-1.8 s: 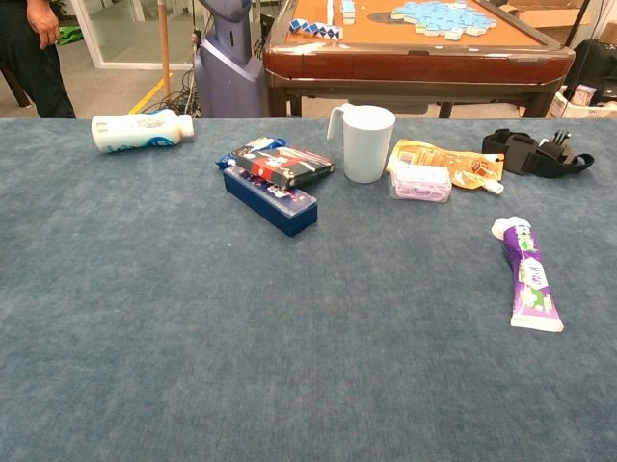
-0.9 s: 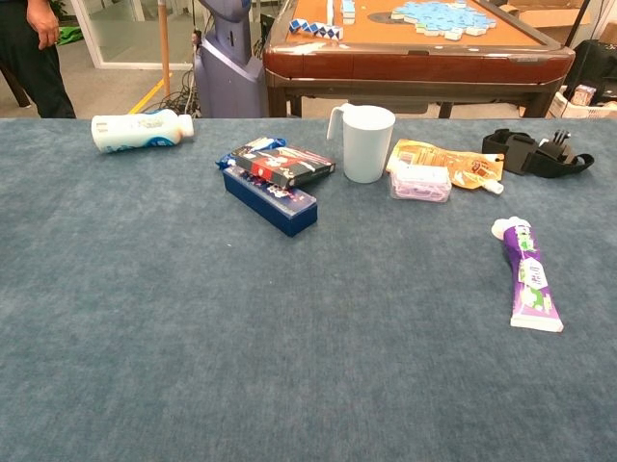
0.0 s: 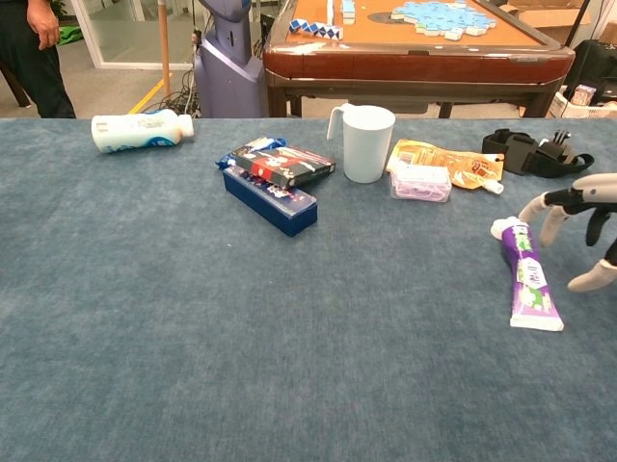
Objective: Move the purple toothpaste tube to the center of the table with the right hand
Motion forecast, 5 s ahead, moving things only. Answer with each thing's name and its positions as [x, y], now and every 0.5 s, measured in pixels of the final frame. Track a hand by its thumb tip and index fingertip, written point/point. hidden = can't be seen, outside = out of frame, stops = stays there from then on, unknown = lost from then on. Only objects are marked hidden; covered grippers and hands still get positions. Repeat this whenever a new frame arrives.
purple toothpaste tube: [528, 275] [494, 270] [483, 277] [474, 282] [475, 277] [484, 252] [496, 239] [495, 239] [496, 235] [497, 230] [496, 229]
right robot hand: [571, 286]/[522, 218] [517, 283]/[465, 210] [507, 294]/[454, 215] [496, 301]/[444, 217] [483, 290]/[440, 207] [493, 271]/[453, 192] [503, 268]/[464, 194] [500, 262]/[469, 201] [481, 272]/[457, 223] [479, 257]/[458, 213] [479, 244]/[457, 207]

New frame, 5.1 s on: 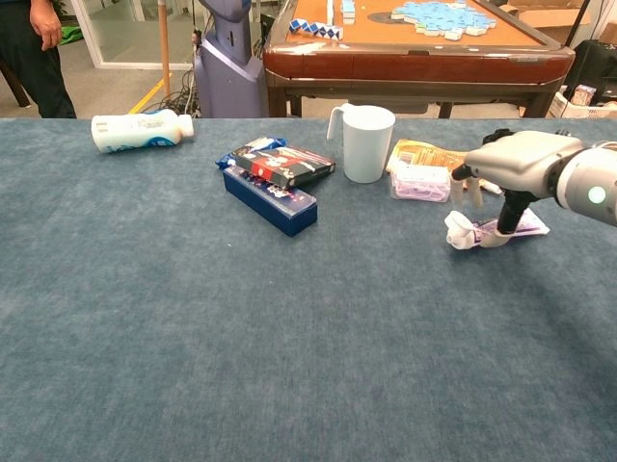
purple toothpaste tube: [496, 229] [496, 229] [497, 230] [496, 232] [486, 228] [427, 215] [353, 220] [321, 223] [322, 214] [321, 204] [319, 196]
left robot hand: outside outside outside outside outside [7, 194]/[0, 184] [123, 227]/[80, 216] [163, 246]/[122, 235] [148, 258]/[107, 248] [146, 263]/[105, 253] [134, 244]/[107, 238]
right robot hand: [479, 243]/[457, 207] [491, 244]/[474, 213] [496, 242]/[486, 217] [492, 239]/[485, 218] [481, 233]/[472, 212] [422, 218]/[404, 196] [351, 225]/[331, 201] [319, 228]/[301, 205] [320, 218]/[305, 195] [321, 206]/[307, 184] [319, 197]/[305, 176]

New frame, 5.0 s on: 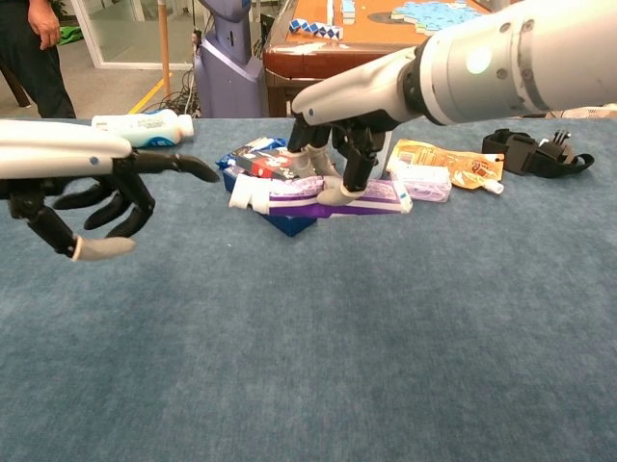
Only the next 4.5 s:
purple toothpaste tube: [319, 196] [297, 195] [237, 200] [175, 192] [150, 182] [146, 180] [166, 192] [262, 249] [299, 286] [301, 295]
left robot hand: [134, 244]/[107, 238] [38, 70]/[96, 86] [0, 0]/[101, 10] [32, 0]/[136, 0] [73, 0]/[175, 0] [121, 0]/[204, 12] [110, 0]/[188, 15] [31, 0]/[107, 20] [0, 11]/[35, 37] outside
right robot hand: [319, 197]/[305, 176] [301, 198]/[292, 172] [243, 207]/[242, 177] [181, 201]/[186, 172] [153, 189]/[161, 162] [146, 185]/[155, 159] [165, 195]/[173, 171] [260, 252]/[257, 229] [318, 280]/[281, 228] [453, 206]/[409, 128]

